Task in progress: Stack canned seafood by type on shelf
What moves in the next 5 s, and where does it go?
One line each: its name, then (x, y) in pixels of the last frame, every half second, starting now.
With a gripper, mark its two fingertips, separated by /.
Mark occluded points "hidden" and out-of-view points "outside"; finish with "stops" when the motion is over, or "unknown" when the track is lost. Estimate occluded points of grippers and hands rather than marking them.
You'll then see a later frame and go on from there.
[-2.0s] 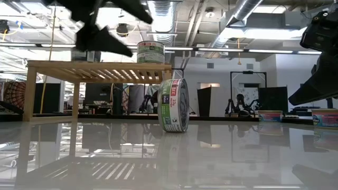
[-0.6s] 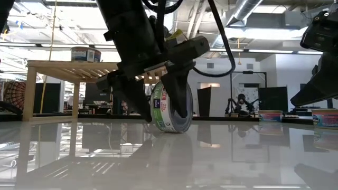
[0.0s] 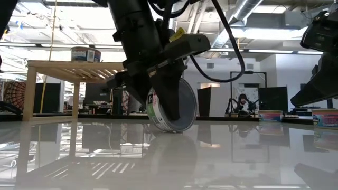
green and white tuna can: (171, 105) (164, 19) (117, 30) (116, 33) (115, 36) (113, 41) (111, 47) (110, 51) (110, 52) (109, 53) (112, 50)
robot's left gripper: (162, 121)/(173, 119) (160, 33)/(168, 26) (123, 38)/(128, 29) (121, 40)/(125, 28) (123, 43)/(126, 34) (123, 44)/(126, 35) (118, 56)/(122, 47) (118, 58)/(122, 49) (118, 58)/(121, 50) (118, 60)/(121, 52) (121, 52)/(125, 41)
robot's right gripper: (294, 102)/(293, 103) (294, 103)/(293, 103) (294, 103)/(293, 103) (293, 102)/(293, 103) (293, 101)/(293, 101) (269, 72)/(268, 73) (202, 36)/(202, 37) (180, 44)/(181, 45) (179, 45)/(179, 46) (174, 49)/(174, 50) (169, 46)/(170, 47)

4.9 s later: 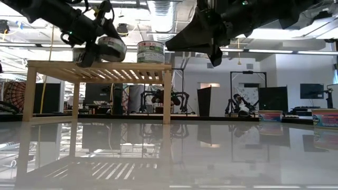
green and white tuna can: (111, 50) (112, 53) (113, 53) (112, 57) stops
robot's left gripper: (121, 54)/(124, 43) (121, 59)/(124, 48) (124, 55)/(126, 44) (125, 53)/(127, 43) (127, 42)/(132, 26) (121, 49)/(127, 33) (117, 53)/(123, 39) (101, 55)/(108, 43) outside outside (6, 123)/(21, 121)
robot's right gripper: (169, 46)/(170, 47) (167, 42)/(168, 43) (170, 44)/(170, 45) (170, 43)/(171, 44) (172, 45)/(173, 46) (186, 56)/(186, 57) (239, 91)/(239, 93) (252, 101)/(251, 102) (253, 104)/(252, 105) stops

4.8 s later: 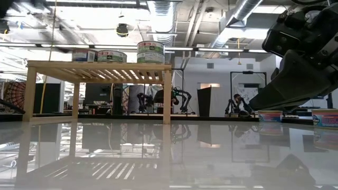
robot's left gripper: outside (170, 114)/(187, 104) (187, 76)/(203, 65) (140, 88)/(155, 82) (91, 96)/(101, 94) (122, 86)/(123, 77) (121, 90)/(124, 80) (118, 97)/(121, 90) (119, 96)/(122, 90) (119, 98)/(125, 89) (134, 97)/(142, 87)
robot's right gripper: (253, 105)/(253, 106) (253, 106)/(253, 107) (256, 112)/(256, 113) (257, 112)/(256, 115) (245, 119)/(246, 121) (238, 133)/(239, 135) (262, 135)/(262, 137) (259, 133)/(260, 134) (242, 124)/(249, 131) (239, 122)/(249, 131) (218, 97)/(228, 113)

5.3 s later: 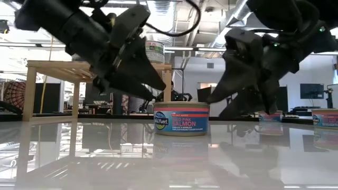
blue and pink salmon can: (181, 119) (181, 119) (183, 119) (185, 119) (185, 119) (188, 119) (191, 119) (192, 119) (192, 119) (194, 119) (200, 119)
robot's left gripper: (154, 98)/(164, 90) (145, 106)/(158, 96) (146, 117)/(160, 108) (148, 117)/(163, 105) (153, 122)/(169, 107) (154, 123)/(170, 107) (159, 119)/(175, 100) (160, 118)/(176, 101) (148, 127)/(172, 106) (145, 129)/(172, 104) (158, 131)/(186, 100)
robot's right gripper: (209, 103)/(219, 118) (198, 101)/(209, 118) (195, 106)/(208, 120) (201, 111)/(207, 118) (203, 113)/(206, 117) (204, 113)/(207, 116) (206, 113)/(208, 116) (207, 113)/(209, 115) (207, 113)/(209, 115) (210, 116)/(213, 118) (219, 118)/(221, 119)

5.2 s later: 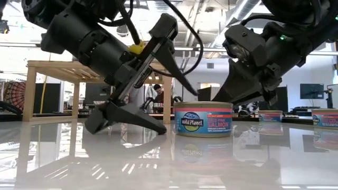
blue and pink salmon can: (203, 119) (214, 120) (214, 117) (216, 109) (217, 108) (219, 108) (221, 109) (224, 104) (193, 32) (142, 11) (99, 22)
robot's left gripper: (168, 136)/(195, 102) (173, 132)/(199, 96) (173, 132)/(200, 95) (177, 133)/(203, 96) (202, 121)/(224, 83) (202, 123)/(218, 99) (205, 121)/(220, 100) (211, 111)/(225, 88) (202, 26)/(210, 2) (133, 7)/outside (88, 27)/(96, 17)
robot's right gripper: (222, 119)/(225, 121) (228, 122)/(229, 122) (228, 122)/(228, 122) (230, 123)/(230, 124) (233, 122)/(234, 123) (227, 111)/(229, 113) (234, 102)/(236, 104) (259, 93)/(262, 96) (274, 99)/(276, 99) stops

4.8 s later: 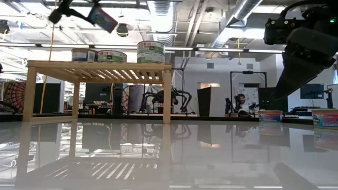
blue and pink salmon can: (102, 20) (93, 25) (84, 30) (84, 29) (85, 33) (86, 37) (87, 40) stops
robot's left gripper: (98, 23)/(105, 13) (77, 33)/(86, 24) (77, 34)/(85, 25) (78, 33)/(86, 23) (83, 40)/(90, 29) (79, 42)/(86, 31) (83, 46)/(90, 35) (82, 46)/(90, 35) (84, 47)/(94, 33) (84, 47)/(95, 34) (80, 48)/(91, 35)
robot's right gripper: (273, 99)/(275, 99) (271, 99)/(274, 99) (268, 99)/(271, 99) (257, 99)/(261, 99) (253, 100)/(258, 100) stops

